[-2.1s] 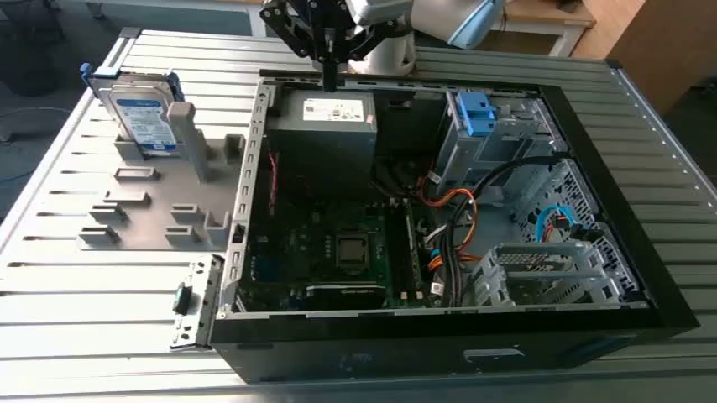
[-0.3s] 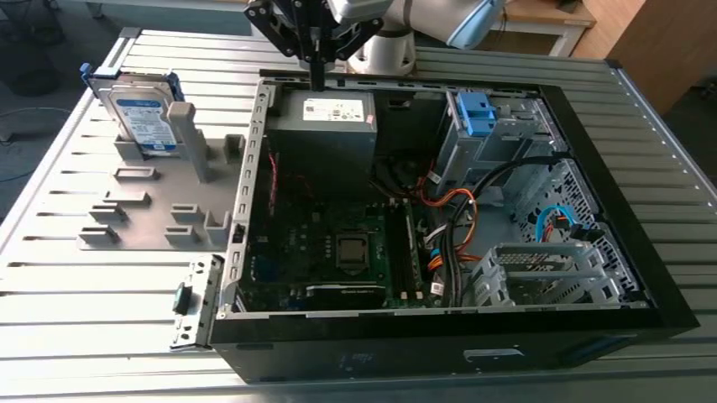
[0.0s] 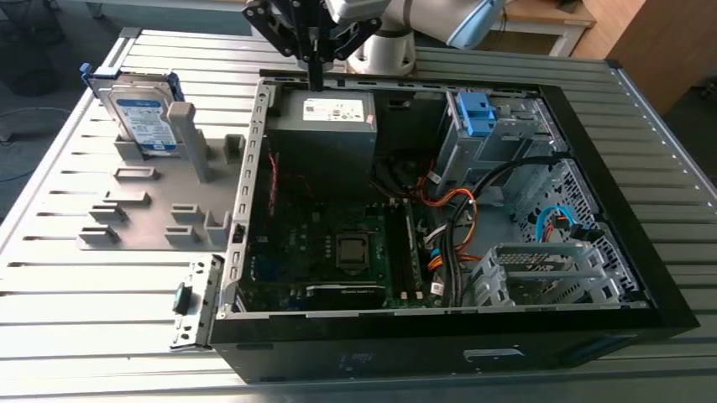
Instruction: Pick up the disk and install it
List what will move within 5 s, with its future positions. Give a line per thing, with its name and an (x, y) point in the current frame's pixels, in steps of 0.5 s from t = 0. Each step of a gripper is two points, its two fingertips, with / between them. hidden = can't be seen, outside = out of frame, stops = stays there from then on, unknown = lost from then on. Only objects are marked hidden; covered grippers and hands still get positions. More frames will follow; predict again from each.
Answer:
gripper: (318, 87)/(318, 87) (317, 87)/(316, 87) (316, 87)/(315, 87) (314, 87)/(314, 87) (312, 87)/(311, 87) (309, 87)/(309, 87) (307, 87)/(306, 87) (303, 86)/(303, 86) (300, 86)/(300, 86) stops

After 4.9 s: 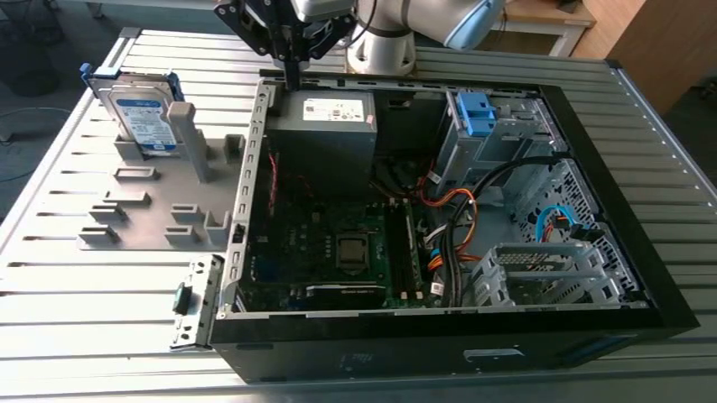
gripper: (296, 86)/(296, 86) (294, 86)/(293, 86) (291, 86)/(290, 86) (289, 86)/(288, 86) (286, 86)/(285, 86) (282, 86)/(282, 86) (278, 85)/(278, 85) (275, 85)/(275, 85) (272, 85)/(272, 85) (269, 85)/(268, 85) (265, 85)/(265, 85)

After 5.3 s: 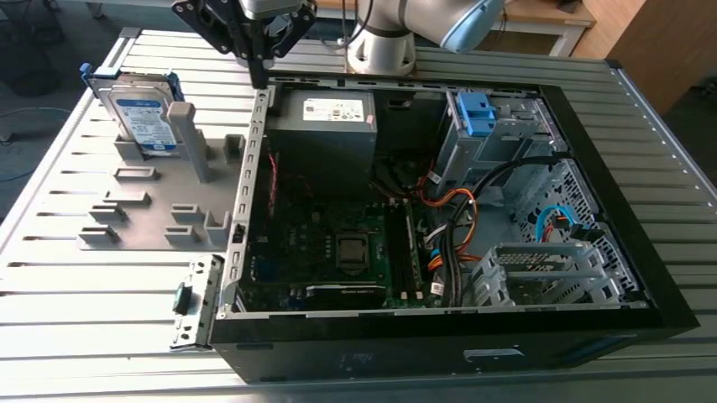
gripper: (263, 85)/(263, 85) (260, 85)/(260, 85) (258, 85)/(257, 85) (256, 85)/(255, 85) (253, 84)/(252, 84) (250, 84)/(250, 84) (247, 84)/(247, 84) (245, 84)/(244, 84) (242, 84)/(242, 84) (239, 84)/(238, 84) (236, 84)/(236, 84)

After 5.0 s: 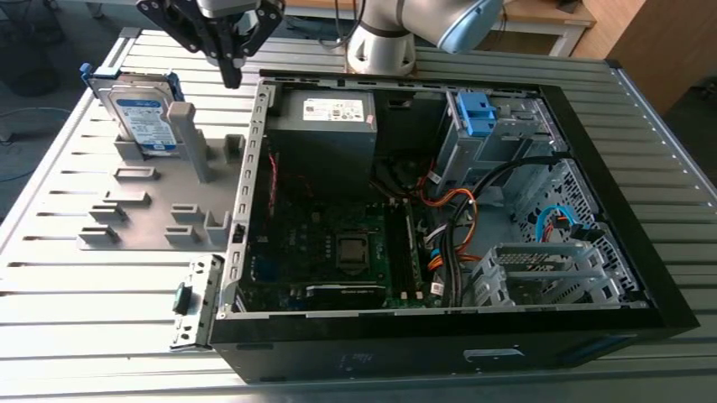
gripper: (236, 84)/(236, 84) (233, 84)/(233, 84) (224, 84)/(223, 84) (221, 83)/(220, 83) (218, 83)/(218, 83) (215, 83)/(215, 83) (213, 83)/(212, 83) (210, 83)/(209, 83) (207, 83)/(206, 83) stops

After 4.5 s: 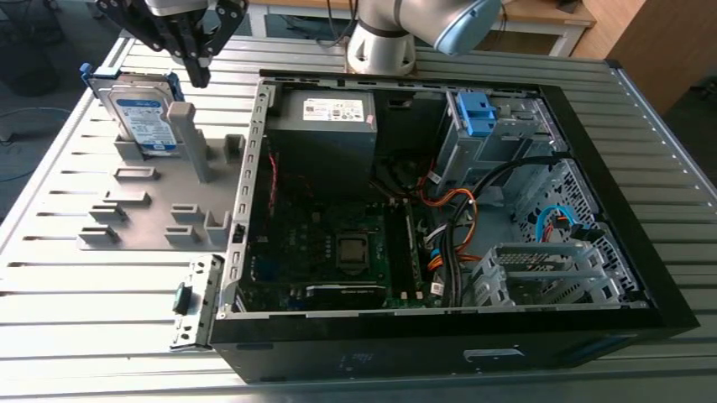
gripper: (204, 83)/(204, 83) (201, 83)/(201, 83) (197, 83)/(197, 83) (192, 83)/(192, 83) (188, 83)/(188, 83) (185, 83)/(185, 83) (182, 83)/(181, 83) (179, 83)/(178, 83) (175, 83)/(175, 83) (153, 84)/(152, 84) (150, 84)/(150, 84)

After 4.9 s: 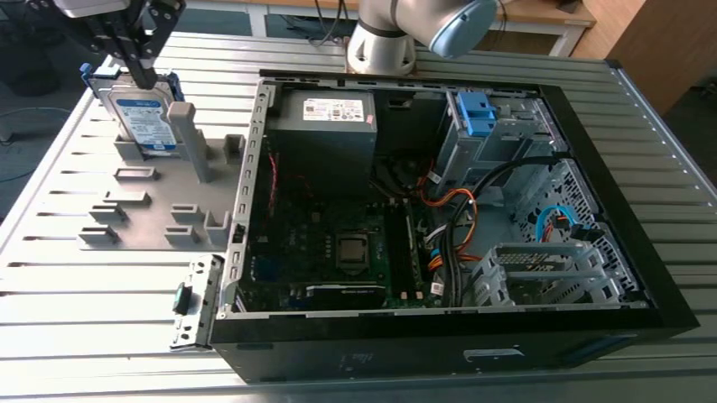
gripper: (151, 84)/(150, 84) (149, 85)/(148, 84) (147, 85)/(146, 85) (144, 85)/(144, 85) (143, 85)/(142, 85) (141, 86)/(140, 86) (139, 86)/(139, 86) (137, 87)/(137, 86) stops

